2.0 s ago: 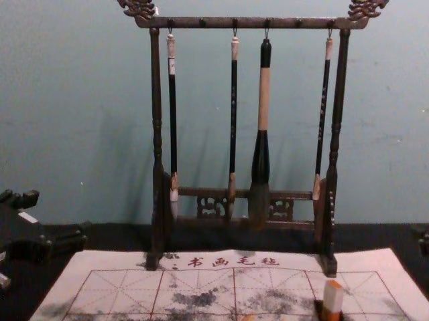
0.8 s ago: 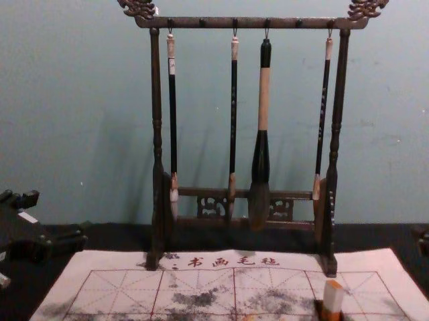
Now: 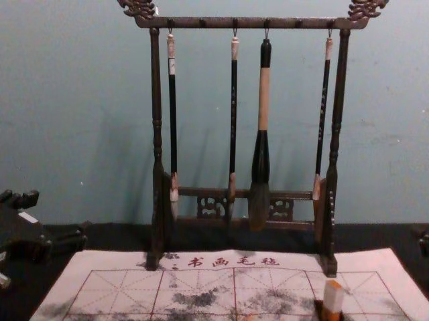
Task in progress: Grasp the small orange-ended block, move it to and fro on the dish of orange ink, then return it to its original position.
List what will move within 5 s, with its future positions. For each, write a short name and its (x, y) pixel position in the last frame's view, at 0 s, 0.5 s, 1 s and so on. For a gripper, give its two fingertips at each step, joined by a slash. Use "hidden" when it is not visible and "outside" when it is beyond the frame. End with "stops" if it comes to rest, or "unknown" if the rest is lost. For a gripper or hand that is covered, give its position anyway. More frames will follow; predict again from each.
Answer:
orange block with white-wrapped end: (332, 304) (332, 304) (332, 304) (332, 304) (332, 304) (332, 304) (332, 304) (332, 304) (333, 302) (333, 264) (291, 256)
right gripper: outside (359, 320)/(391, 288) (336, 320)/(380, 295) (310, 311)/(360, 288) (301, 307)/(352, 285) (296, 305)/(348, 284) (306, 300)/(343, 287) (317, 297)/(343, 290) (320, 291)/(345, 286) (322, 247)/(348, 242) (281, 238)/(308, 232)

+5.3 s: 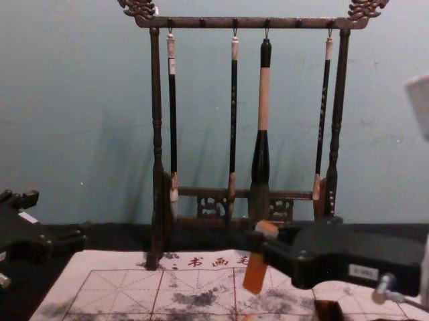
orange block with white-wrapped end: (260, 257) (251, 277) (241, 296) (240, 302) (240, 305) (245, 305) (250, 307) (250, 311) (238, 313) (223, 311) (231, 306)
right gripper: (249, 239)/(277, 232) (238, 263)/(265, 254) (227, 286)/(254, 275) (226, 293)/(252, 282) (226, 296)/(252, 285) (230, 297)/(257, 285) (236, 300)/(263, 288) (236, 307)/(264, 295) (223, 313)/(252, 300) (209, 308)/(236, 296) (217, 300)/(244, 288)

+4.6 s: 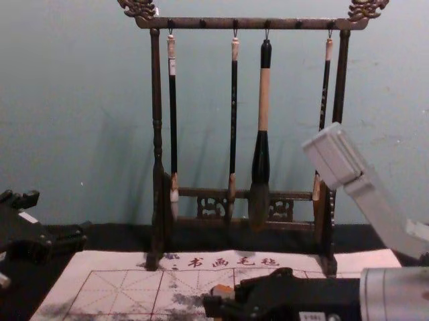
orange block with white-wrapped end: (222, 310) (233, 306) (252, 306) (246, 312) (234, 315) (223, 312) (233, 307) (249, 305) (255, 311) (239, 314) (223, 312)
right gripper: (208, 306)/(235, 294) (219, 298)/(246, 286) (238, 299)/(265, 287) (231, 310)/(259, 297) (219, 317)/(248, 304) (208, 309)/(236, 297) (218, 299)/(245, 288) (235, 298)/(262, 286) (240, 308)/(268, 295) (225, 313)/(253, 301) (209, 310)/(237, 297)

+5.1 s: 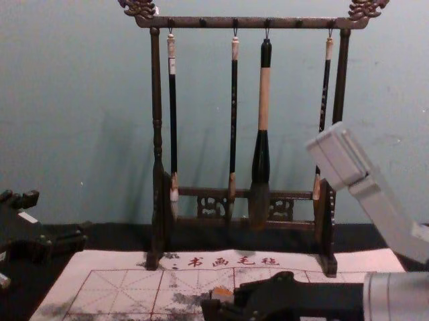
orange block with white-wrapped end: (221, 311) (230, 307) (239, 304) (244, 299) (266, 254) (319, 239) (333, 251) (337, 268) (340, 285) (339, 292) (336, 298)
right gripper: (206, 309)/(234, 296) (215, 302)/(243, 290) (225, 295)/(252, 283) (230, 287)/(257, 276) (254, 238)/(282, 229) (307, 219)/(336, 213) (322, 231)/(351, 225) (326, 248)/(354, 243) (329, 266)/(357, 261) (328, 273)/(355, 268) (323, 284)/(351, 279)

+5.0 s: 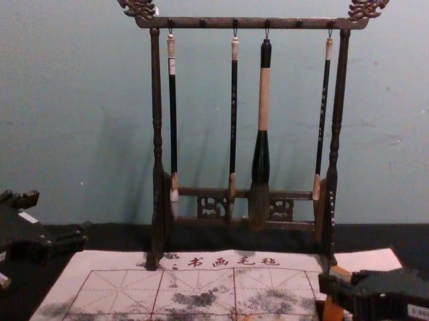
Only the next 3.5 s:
right gripper: (323, 284)/(351, 279) (318, 288)/(348, 280) (312, 292)/(346, 281) (311, 294)/(349, 279) (330, 284)/(376, 266) (349, 274)/(402, 253) (360, 267)/(418, 245) (360, 267)/(418, 245)

